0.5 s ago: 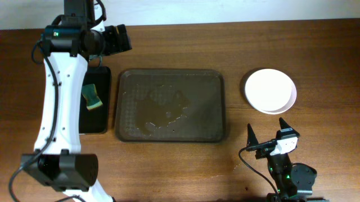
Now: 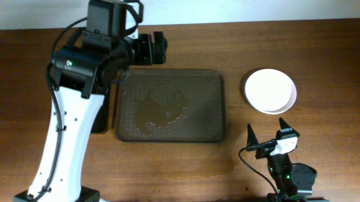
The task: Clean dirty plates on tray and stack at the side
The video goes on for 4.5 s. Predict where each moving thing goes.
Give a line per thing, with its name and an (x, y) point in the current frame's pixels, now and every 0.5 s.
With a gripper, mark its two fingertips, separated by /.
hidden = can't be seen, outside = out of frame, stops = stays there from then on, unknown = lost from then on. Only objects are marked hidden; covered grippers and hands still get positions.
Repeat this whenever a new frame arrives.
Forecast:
robot's left gripper: (132, 43)/(166, 42) (145, 45)/(179, 47) (71, 73)/(110, 75) (83, 116)/(117, 120) (89, 125)/(120, 130) stops

